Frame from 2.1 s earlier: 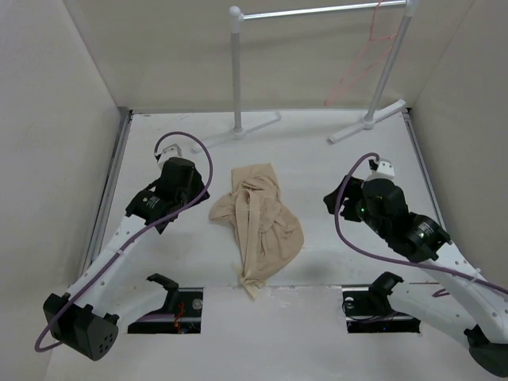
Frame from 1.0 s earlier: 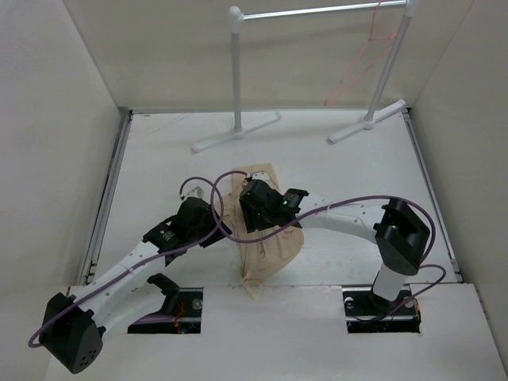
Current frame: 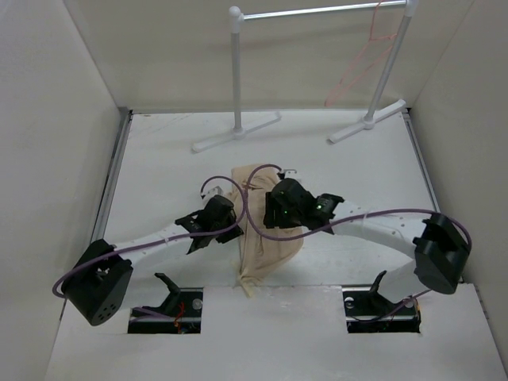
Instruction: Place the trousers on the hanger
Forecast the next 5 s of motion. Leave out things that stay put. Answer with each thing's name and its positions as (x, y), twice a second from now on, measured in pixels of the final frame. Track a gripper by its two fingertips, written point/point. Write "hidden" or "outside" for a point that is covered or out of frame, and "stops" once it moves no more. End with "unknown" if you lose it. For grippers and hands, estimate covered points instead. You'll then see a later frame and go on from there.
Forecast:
beige drawstring trousers: (259, 225) (253, 218) (231, 184) (265, 181) (291, 221) (294, 226) (294, 226) (279, 224) (266, 221) stops
robot's left gripper: (239, 232)/(242, 231) (220, 215)/(222, 214) (96, 71)/(97, 69) (290, 104)/(293, 104) (259, 177)/(272, 175) (198, 195)/(207, 189) (200, 209)/(205, 207) (182, 194)/(183, 193) (165, 166)/(167, 164) (169, 162)/(171, 161) (172, 181)/(185, 172)
robot's right gripper: (265, 221)/(280, 220) (257, 214)/(257, 214) (236, 118)/(236, 118) (357, 179)/(357, 179) (381, 208)/(393, 223) (346, 190)/(354, 196) (318, 188)/(332, 195) (321, 200)/(336, 208) (325, 195)/(336, 204) (341, 182)/(354, 193) (341, 178)/(348, 183)

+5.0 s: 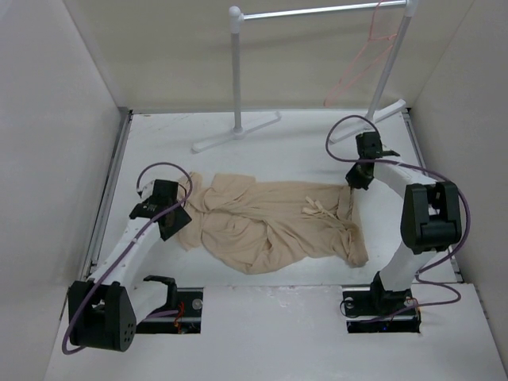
robot's left gripper: (173, 231)/(184, 222) (180, 236)/(189, 228) (176, 223)/(178, 221) (153, 196)/(154, 193) (140, 199)/(144, 184) (227, 209)/(240, 201) (202, 205)/(207, 200) (193, 204)/(202, 197) (251, 190)/(264, 186) (242, 194)/(254, 189) (235, 195)/(241, 192)
robot's right gripper: (352, 185)/(352, 185) (367, 179)/(375, 188) (350, 197)/(359, 202) (366, 181)/(366, 181) (345, 189)/(354, 193) (352, 199)/(356, 201) (378, 196)/(378, 196) (374, 207)/(382, 215) (354, 183)/(366, 187) (361, 187)/(372, 189) (366, 190)/(366, 190)

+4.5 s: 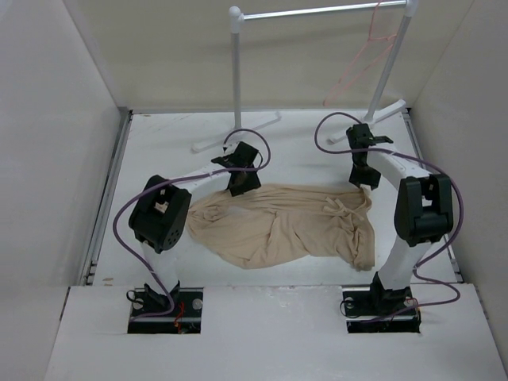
beige drawstring trousers: (274, 224) (271, 223) (268, 222) (265, 221) (265, 221) (266, 219) (267, 208) (259, 198) (253, 229) (237, 234) (239, 240)
robot's left gripper: (244, 192)/(256, 188) (238, 194)/(246, 191) (195, 203)/(197, 202) (188, 207)/(190, 205) (185, 204)/(188, 200) (185, 212)/(198, 203) (185, 195)/(187, 193) (130, 170)/(131, 168) (156, 213)/(161, 206) (191, 203)/(202, 195) (193, 224)/(202, 217)
robot's right gripper: (361, 186)/(372, 189) (366, 191)/(366, 191) (364, 167)/(364, 167) (346, 183)/(347, 190) (358, 160)/(366, 172) (354, 183)/(357, 184) (369, 158)/(369, 158) (395, 158)/(395, 158) (372, 194)/(372, 194) (308, 236)/(308, 236) (290, 234)/(290, 234)

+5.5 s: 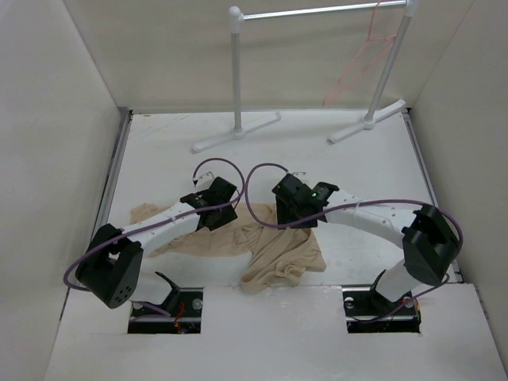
beige drawstring trousers: (239, 240) (238, 235) (235, 226) (239, 222) (239, 222) (239, 221) (252, 211) (266, 200) (267, 198) (267, 198) (258, 192)
robot's left gripper: (221, 222)/(231, 217) (205, 218)/(213, 212) (185, 217)/(191, 212) (186, 207)/(196, 200) (170, 230)/(180, 221) (169, 232)/(180, 223) (168, 227)/(178, 217) (164, 213)/(175, 203) (161, 248)/(167, 235) (167, 257)/(167, 247) (137, 213)/(137, 211)
robot's right gripper: (283, 226)/(301, 225) (304, 217)/(311, 218) (354, 197)/(354, 197) (375, 186)/(381, 201) (280, 230)/(292, 229) (289, 235)/(298, 234) (346, 174)/(346, 174) (367, 148)/(367, 148) (371, 142)/(371, 142) (370, 143)/(370, 143) (377, 141)/(377, 141)

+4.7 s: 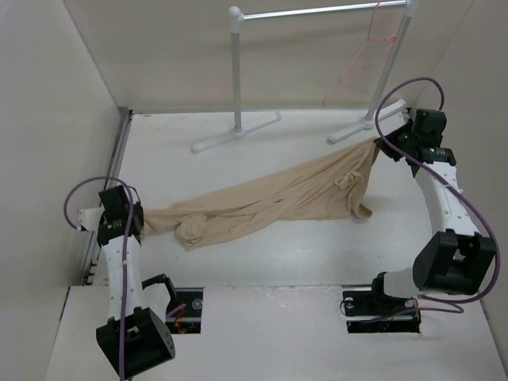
beige drawstring trousers: (268, 196) (250, 188) (264, 199) (271, 183) (267, 180) (267, 180) (267, 180) (265, 180) (258, 182) (252, 186) (251, 187)
robot's left gripper: (137, 213)/(137, 211) (53, 142)/(53, 139) (83, 165)/(84, 162) (126, 143)/(127, 142) (148, 130)/(150, 127) (150, 162)/(156, 155) (206, 215)/(221, 208) (201, 216)/(203, 215) (153, 219)/(154, 216) (128, 203)/(130, 201) (127, 197)/(134, 188)
robot's right gripper: (377, 141)/(377, 141) (400, 136)/(400, 136) (401, 136)/(401, 136) (379, 137)/(379, 137) (375, 134)/(375, 134) (371, 131)/(377, 140) (340, 189)/(344, 192) (333, 209)/(343, 217) (341, 206)/(351, 216) (356, 205)/(367, 217) (369, 211)/(377, 222)

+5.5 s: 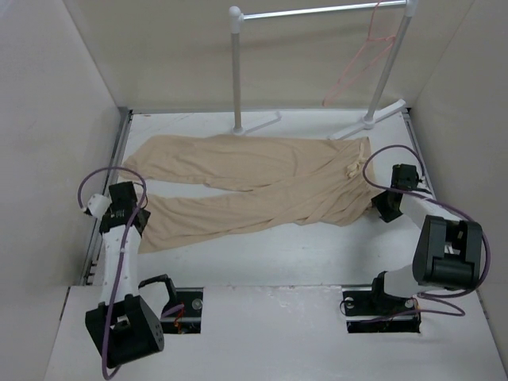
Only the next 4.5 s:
beige drawstring trousers: (251, 187) (251, 187) (254, 188) (259, 194) stops
robot's left gripper: (132, 236)/(140, 222) (141, 257)/(143, 250) (143, 247)/(143, 245) (126, 245)/(127, 243) (121, 252)/(127, 241) (128, 227)/(134, 219) (128, 220)/(134, 213) (130, 216)/(131, 215) (118, 184)/(120, 182) (116, 203)/(124, 194)
robot's right gripper: (375, 206)/(381, 215) (378, 201)/(378, 201) (401, 205)/(401, 205) (410, 231)/(410, 231) (408, 214)/(412, 233) (379, 204)/(381, 207) (343, 219)/(351, 226) (341, 217)/(350, 224) (340, 219)/(349, 226) (343, 219)/(344, 220)

